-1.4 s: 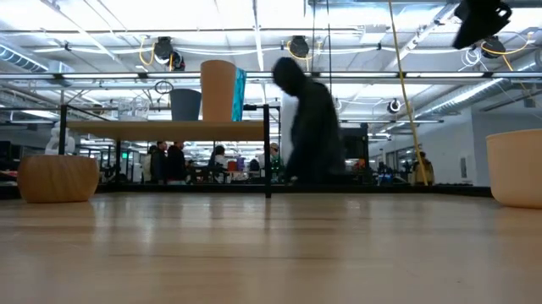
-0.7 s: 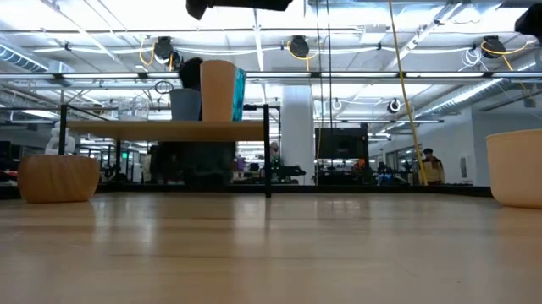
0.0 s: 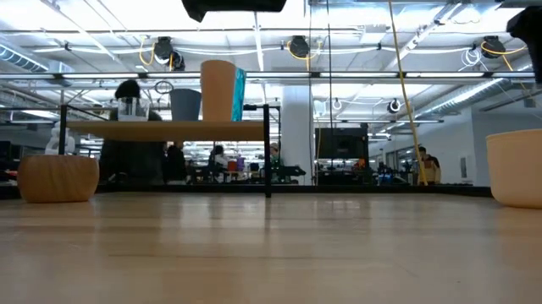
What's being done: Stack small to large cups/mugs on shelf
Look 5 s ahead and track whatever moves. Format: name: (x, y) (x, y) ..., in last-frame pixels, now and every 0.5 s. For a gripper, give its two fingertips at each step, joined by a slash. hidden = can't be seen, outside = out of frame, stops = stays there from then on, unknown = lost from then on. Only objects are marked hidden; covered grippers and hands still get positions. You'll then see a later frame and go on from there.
beige mug: (535, 168) (535, 168) (535, 168) (538, 168) (494, 125) (432, 66) (371, 17) (339, 0) (330, 0) stops
robot's left gripper: (285, 6)/outside (277, 27)/(278, 23) (278, 29)/(279, 24) (278, 29)/(279, 24) (278, 28)/(279, 24) (278, 28)/(279, 24) (278, 27)/(280, 23) (241, 5)/(243, 1) outside stops
robot's right gripper: outside/(540, 75) outside outside/(539, 136) outside (534, 124)/(533, 124) (465, 51)/(465, 51) outside outside outside outside outside

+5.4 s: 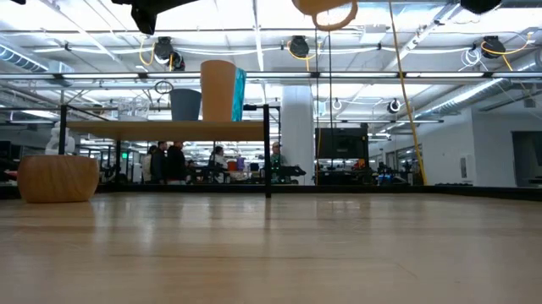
beige mug: (328, 0) (329, 0) (330, 0) (322, 0) (317, 0) (324, 20) (340, 55) (355, 89) (380, 101) (381, 124) (394, 134)
robot's left gripper: outside outside outside outside outside outside outside outside (357, 27)/(348, 32) (375, 47)/(362, 47) (377, 57)/(356, 67)
robot's right gripper: outside outside outside outside outside outside (334, 7)/(334, 7) (372, 64)/(372, 64) (411, 84)/(411, 84) (417, 112)/(417, 112) (425, 123)/(424, 123)

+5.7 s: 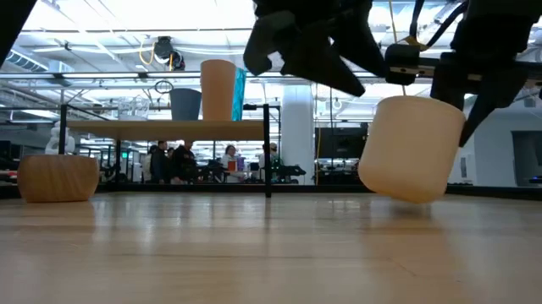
beige mug: (412, 149) (414, 156) (416, 164) (416, 164) (416, 164) (416, 164) (388, 133) (304, 49) (233, 20) (189, 41) (162, 56)
robot's left gripper: (385, 78)/(361, 97) (387, 76)/(374, 87) (390, 74)/(376, 85) (375, 56)/(358, 64) (393, 81)/(384, 90) (407, 136)/(396, 155) (397, 126)/(396, 127) outside outside (177, 38)/(178, 38) (175, 45)/(175, 44)
robot's right gripper: (450, 140)/(449, 140) (448, 138)/(447, 138) (459, 139)/(432, 134) (485, 109)/(441, 107) (508, 23)/(464, 39) (510, 8)/(464, 26) outside/(461, 19) outside/(422, 14) (440, 21)/(413, 33) (440, 17)/(413, 31) (440, 14)/(413, 29)

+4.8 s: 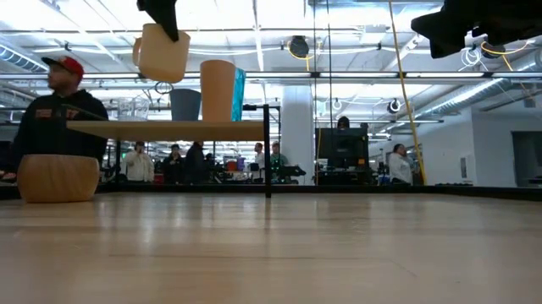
beige mug: (163, 54) (165, 63) (169, 82) (171, 89) (174, 96) (176, 101) stops
robot's left gripper: (176, 42)/(176, 42) (181, 54)/(181, 54) (180, 73)/(181, 73) (186, 86)/(186, 86) (188, 91)/(188, 91) (189, 91)/(190, 91) (188, 91)/(190, 91) (192, 80)/(195, 80) (183, 38)/(185, 37) (153, 6)/(151, 1) (95, 18)/(84, 6)

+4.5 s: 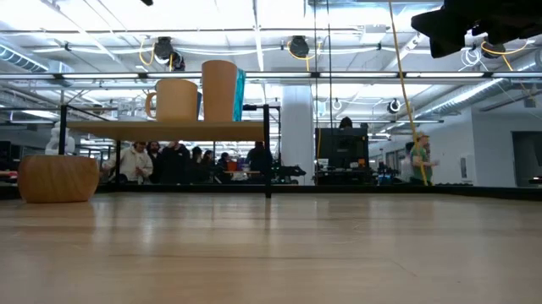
round wooden cup: (58, 178) (58, 178) (58, 178) (58, 178) (58, 178) (58, 178) (58, 178) (58, 178) (65, 177) (79, 135) (93, 92)
robot's left gripper: (153, 6)/(151, 1) (95, 18)/(84, 6) (49, 85)/(31, 80) (49, 129)/(33, 127) (61, 144)/(43, 149) (75, 145)/(59, 150) (70, 156)/(59, 161) (54, 168)/(41, 173) (57, 172)/(56, 172) (69, 143)/(68, 143) (87, 82)/(86, 81)
robot's right gripper: (440, 12)/(413, 27) (440, 10)/(413, 26) (439, 10)/(413, 27) (440, 12)/(413, 28) (440, 13)/(413, 29) (425, 26)/(404, 42) stops

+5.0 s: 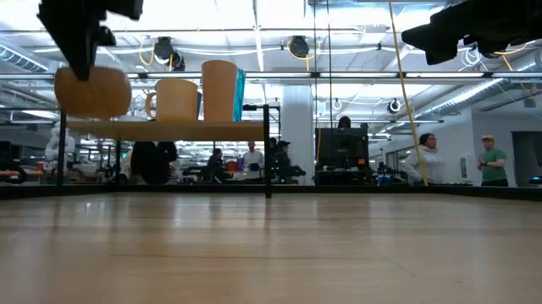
round wooden cup: (93, 92) (91, 43) (109, 31) (127, 19) (133, 15) (113, 21) (97, 22) (109, 26) (121, 43) (118, 50) (116, 58)
robot's left gripper: (87, 82)/(86, 81) (73, 23)/(71, 22) (82, 4)/(78, 3) (99, 8)/(96, 8) (102, 9)/(99, 9) (96, 5)/(94, 4) (67, 7)/(64, 6) (91, 20)/(89, 20) (106, 39)/(104, 38) (104, 43)/(102, 43) (107, 49)/(105, 49)
robot's right gripper: (427, 28)/(404, 40) (426, 22)/(404, 36) (425, 13)/(402, 29) stops

